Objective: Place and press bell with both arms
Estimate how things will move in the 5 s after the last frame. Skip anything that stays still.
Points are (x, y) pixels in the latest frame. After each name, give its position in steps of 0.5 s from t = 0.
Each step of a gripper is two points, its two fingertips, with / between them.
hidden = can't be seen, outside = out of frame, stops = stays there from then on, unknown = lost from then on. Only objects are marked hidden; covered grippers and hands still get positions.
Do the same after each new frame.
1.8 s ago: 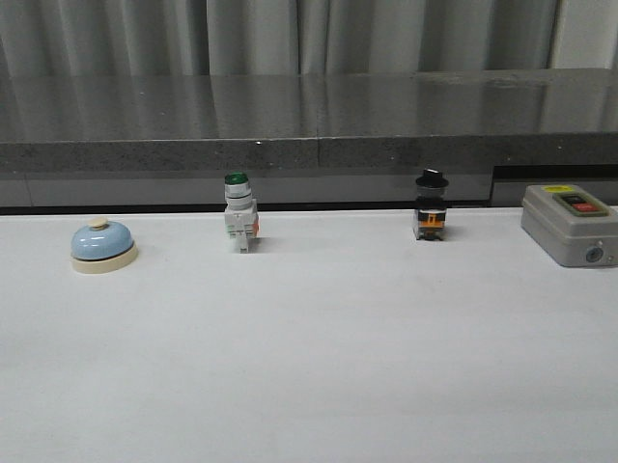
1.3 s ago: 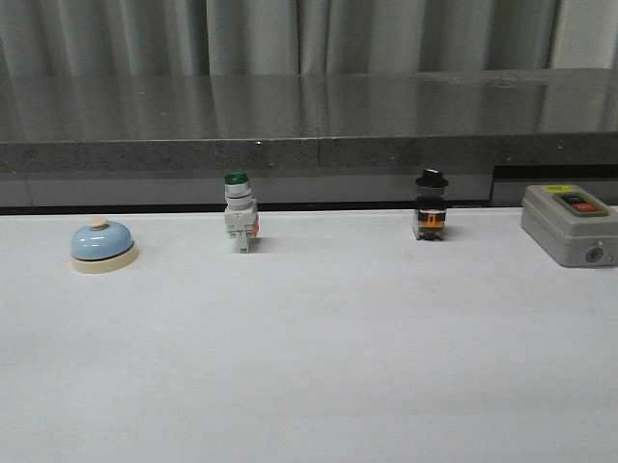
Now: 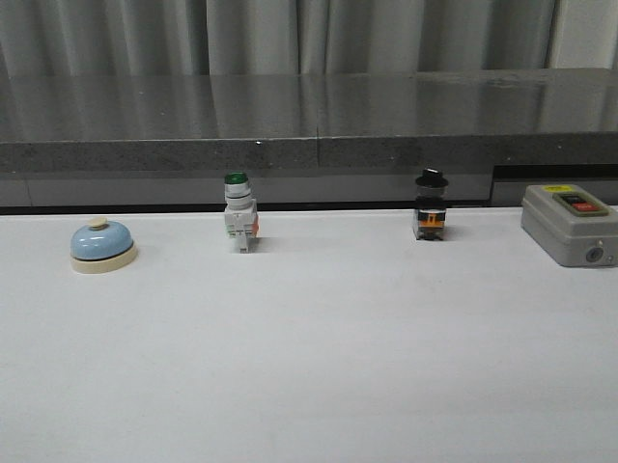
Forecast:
blue bell with cream base: (103, 247) (103, 247) (103, 247) (103, 247) (103, 247) (103, 247) (103, 247) (102, 248) (100, 234) (143, 176) (258, 214)
robot's left gripper: outside outside outside (6, 100)/(79, 92) (76, 191)/(139, 190) (86, 232)/(146, 233) (87, 244)/(147, 245) (90, 258)/(145, 260) (90, 256)/(132, 258) (108, 157)/(153, 156) (272, 200)/(319, 207)

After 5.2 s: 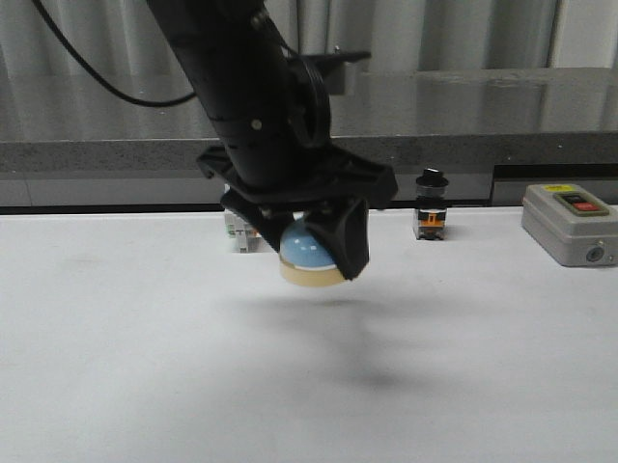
blue bell with cream base: (315, 251) (322, 300) (325, 319) stops
robot's left gripper: (305, 259)/(354, 272) (311, 316)/(358, 335) (303, 313)/(369, 341) (298, 205)/(368, 218) (80, 77)/(153, 69) outside outside stops

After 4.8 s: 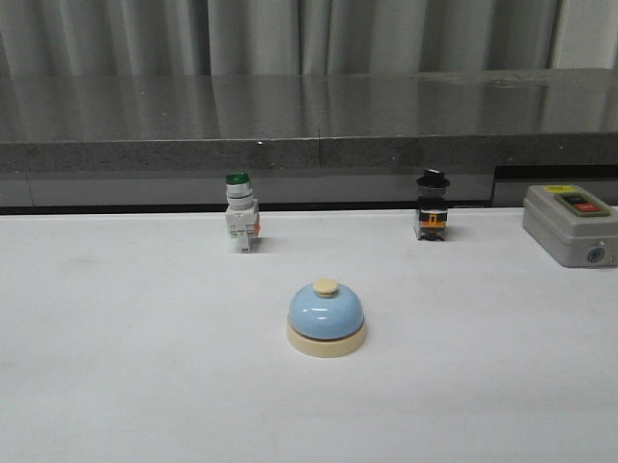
robot's right gripper: outside outside outside outside outside outside outside outside (439, 199)/(439, 199) (344, 243)/(344, 243) (322, 271)/(322, 271)

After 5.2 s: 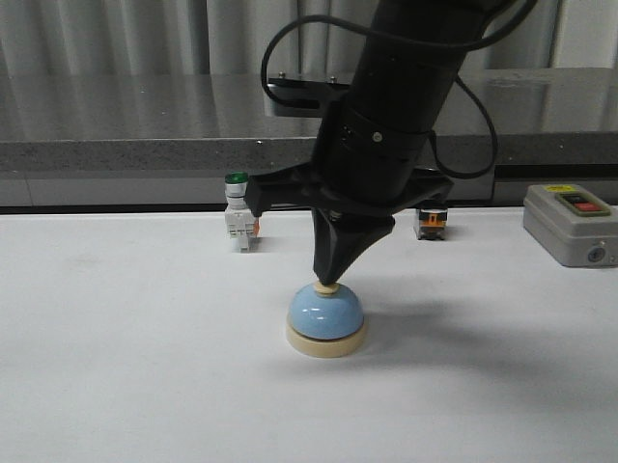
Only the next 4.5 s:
robot's right gripper: (323, 280)/(323, 280) (321, 275)/(321, 275) (376, 95)/(376, 95) outside outside stops

